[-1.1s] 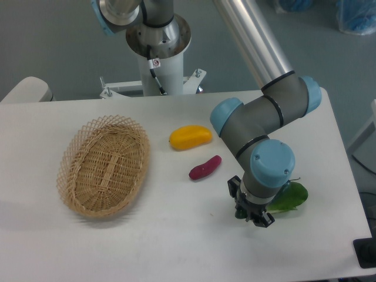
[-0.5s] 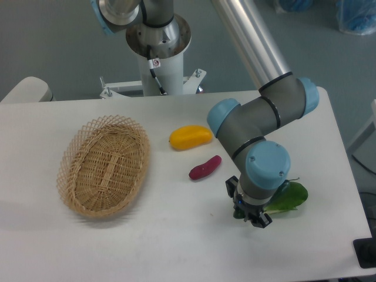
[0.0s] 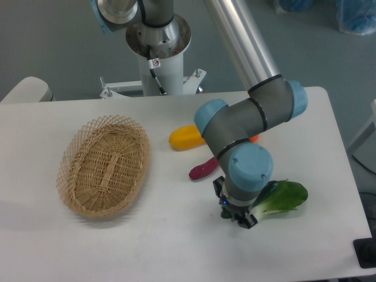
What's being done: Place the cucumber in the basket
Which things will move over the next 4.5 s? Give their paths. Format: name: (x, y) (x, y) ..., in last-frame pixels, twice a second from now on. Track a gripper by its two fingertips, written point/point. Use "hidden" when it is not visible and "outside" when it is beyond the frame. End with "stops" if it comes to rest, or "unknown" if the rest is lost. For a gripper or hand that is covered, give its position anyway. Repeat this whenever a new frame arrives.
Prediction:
dark green cucumber: (249, 199) (218, 190) (165, 170) (130, 161) (118, 165) (115, 176) stops
gripper: (233, 217)/(227, 209) (204, 208)/(198, 199) (146, 184)/(141, 175) (111, 181)/(104, 175) (105, 184)/(96, 178) (110, 190)/(84, 172) (114, 200)/(86, 182) (149, 209)/(122, 189) (201, 221)/(175, 197) (229, 228)/(206, 202)

